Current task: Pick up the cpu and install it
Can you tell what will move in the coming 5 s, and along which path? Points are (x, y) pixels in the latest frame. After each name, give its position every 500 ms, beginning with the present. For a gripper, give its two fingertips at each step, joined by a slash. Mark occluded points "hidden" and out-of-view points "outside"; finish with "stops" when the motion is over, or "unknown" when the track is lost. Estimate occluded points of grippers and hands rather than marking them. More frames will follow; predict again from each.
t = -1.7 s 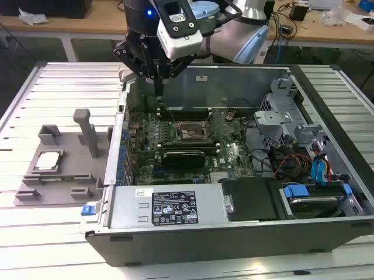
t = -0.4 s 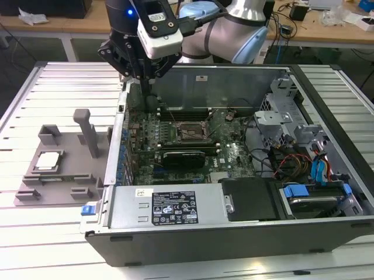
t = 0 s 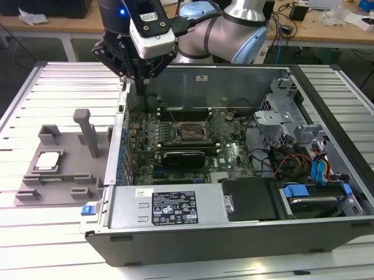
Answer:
gripper: (145, 98)/(145, 98) (142, 99)/(142, 99) (137, 99)/(137, 99) (133, 99)/(133, 99) (129, 99)/(129, 99) (125, 99)/(125, 99) (121, 99)/(121, 99) (117, 99)/(117, 99) (114, 99)/(113, 99) (107, 99)/(106, 99) (99, 99)/(99, 99)

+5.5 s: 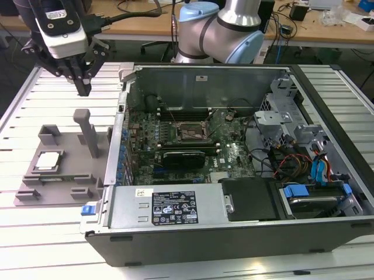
gripper: (92, 99)/(91, 99) (87, 99)/(86, 99) (82, 99)/(81, 99) (78, 99)/(77, 99) (73, 99)/(73, 99) (67, 99)/(66, 99) (61, 99)/(61, 99) (56, 100)/(56, 100) (52, 100)/(52, 100) (48, 100)/(47, 100) (40, 100)/(40, 100)

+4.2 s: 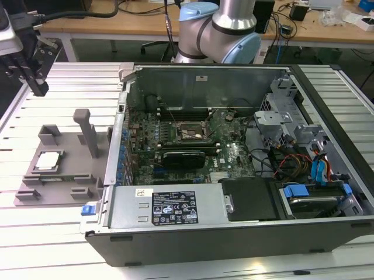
gripper: (50, 100)/(50, 100) (45, 100)/(44, 100) (38, 100)/(38, 100) (33, 100)/(33, 100) (27, 100)/(27, 100) (20, 100)/(20, 100) (15, 100)/(15, 100) (10, 100)/(10, 100) stops

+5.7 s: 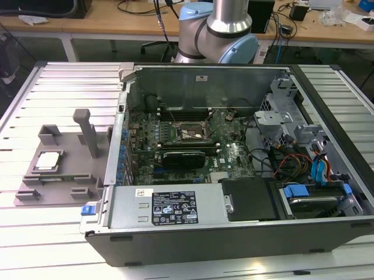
gripper: (17, 100)/outside (20, 100)/outside (19, 104)/outside (19, 105)/outside (20, 106)/outside (20, 107)/outside (21, 107)/outside (21, 108)/outside stops

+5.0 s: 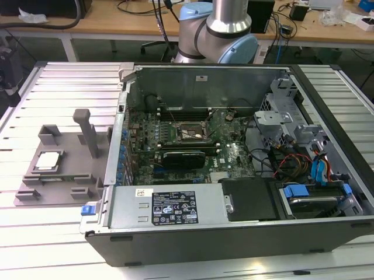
gripper: (22, 110)/outside (23, 111)/outside (23, 112)/outside (24, 112)/outside (24, 113)/outside (25, 114)/outside (25, 115)/outside (26, 116)/outside (26, 117)/(1, 116) stops

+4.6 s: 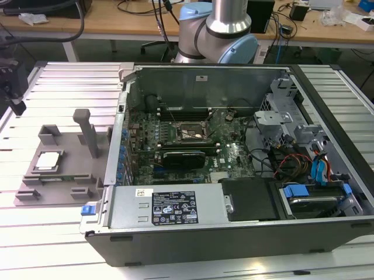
gripper: (27, 118)/(1, 118) (28, 119)/(2, 118) (28, 120)/(3, 119) (29, 121)/(3, 120) (29, 122)/(4, 121) (30, 122)/(5, 122) (30, 123)/(5, 123) (31, 124)/(6, 124) (32, 126)/(8, 126) (34, 129)/(9, 129) (41, 138)/(17, 140)

